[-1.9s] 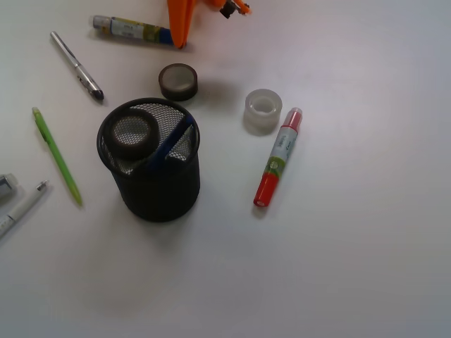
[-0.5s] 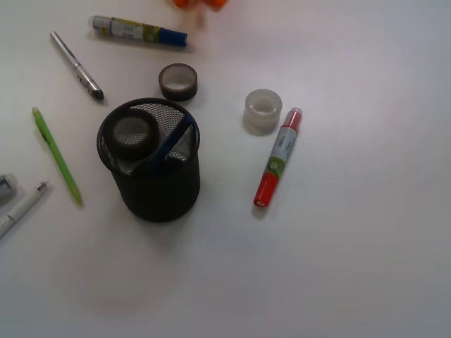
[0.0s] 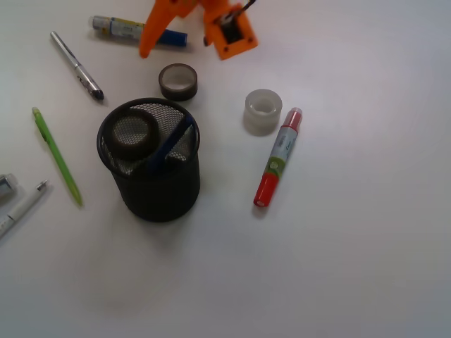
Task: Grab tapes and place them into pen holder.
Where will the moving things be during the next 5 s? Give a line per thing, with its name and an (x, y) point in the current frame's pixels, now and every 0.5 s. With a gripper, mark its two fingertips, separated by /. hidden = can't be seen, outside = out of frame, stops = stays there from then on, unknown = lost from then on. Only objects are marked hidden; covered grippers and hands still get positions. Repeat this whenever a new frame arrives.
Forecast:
small brown tape roll: (178, 82) (178, 82) (166, 85) (166, 85) (166, 85) (166, 85) (168, 85) (170, 83) (179, 73) stops
orange gripper: (143, 57)/(206, 44) (140, 81)/(197, 71) (131, 86)/(186, 77) (133, 67)/(191, 61) (139, 77)/(195, 68) (139, 84)/(194, 74) (151, 97)/(199, 86) (154, 98)/(199, 85) (178, 95)/(202, 84) (169, 75)/(219, 69) (158, 55)/(206, 61)

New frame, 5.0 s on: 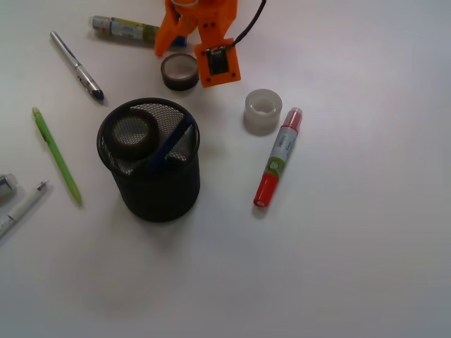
small brown tape roll: (180, 72) (180, 72) (180, 72) (186, 71) (203, 68) (196, 39) (149, 79) (134, 150) (136, 153) stops
orange gripper: (158, 55)/(206, 61) (168, 63)/(216, 56) (176, 63)/(222, 57) (183, 66)/(222, 61) (210, 68)/(225, 64) (212, 45)/(220, 42) (161, 80)/(177, 81) (125, 113)/(162, 99) (124, 72)/(178, 61) (199, 77)/(244, 57) (251, 102)/(281, 73)

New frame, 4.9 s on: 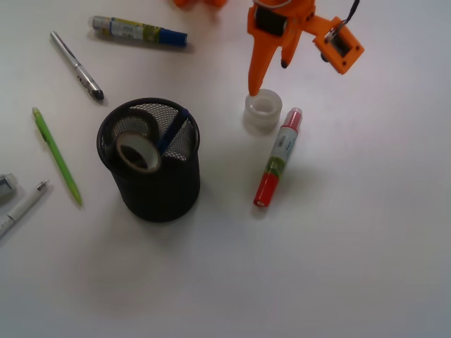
small brown tape roll: (137, 154) (137, 154) (137, 154) (137, 154) (137, 154) (137, 154) (138, 156) (146, 167) (153, 177) (164, 174) (171, 165)
clear tape roll: (264, 108) (264, 108) (257, 104) (279, 84) (257, 87) (207, 106) (167, 125) (167, 145) (168, 165) (171, 172) (174, 171)
dark blue pen: (162, 146) (162, 146) (162, 146) (162, 146) (162, 146) (162, 146) (162, 146) (159, 145) (156, 143) stops
orange gripper: (253, 96)/(284, 67) (242, 125)/(271, 95) (226, 135)/(255, 106) (261, 105)/(276, 84) (241, 101)/(252, 87) (184, 115)/(199, 104) (132, 119)/(155, 115) (100, 78)/(145, 98) (68, 37)/(136, 81) (64, 44)/(137, 72) (76, 76)/(141, 78)

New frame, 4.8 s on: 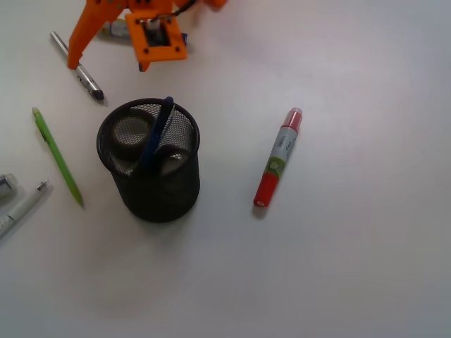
small brown tape roll: (171, 165) (171, 165) (171, 165) (171, 165) (175, 166) (178, 166) stops
clear tape roll: (174, 170) (175, 171) (175, 171) (175, 171) (179, 171) (182, 171) stops
large black tape roll: (131, 134) (131, 134) (131, 134) (131, 134) (115, 130) (99, 126) (82, 122) (79, 112) (118, 122) (164, 144) (155, 161)
black mesh pen holder: (151, 159) (151, 159) (151, 159) (151, 159) (154, 160) (158, 161) stops
dark blue pen: (154, 141) (154, 141) (155, 142) (156, 142) (158, 143) (161, 144) stops
orange gripper: (73, 68)/(143, 70) (82, 88)/(138, 89) (91, 109)/(132, 108) (100, 129)/(127, 127) (85, 128)/(107, 127) (70, 127)/(87, 126) (55, 127)/(68, 125) (38, 115)/(63, 111) (74, 126)/(104, 118) (126, 154)/(149, 142) (93, 131)/(142, 125)

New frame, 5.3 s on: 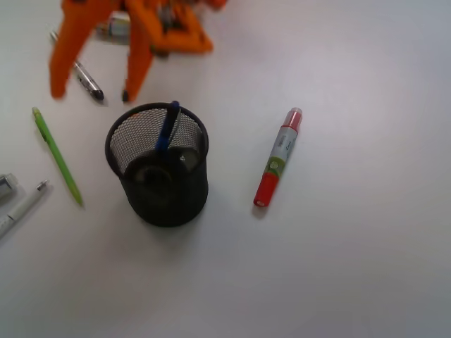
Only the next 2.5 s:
orange gripper: (57, 97)/(127, 101) (50, 46)/(114, 47) outside (178, 30)/(178, 54) (188, 51)/(189, 49) (184, 50)/(186, 48)

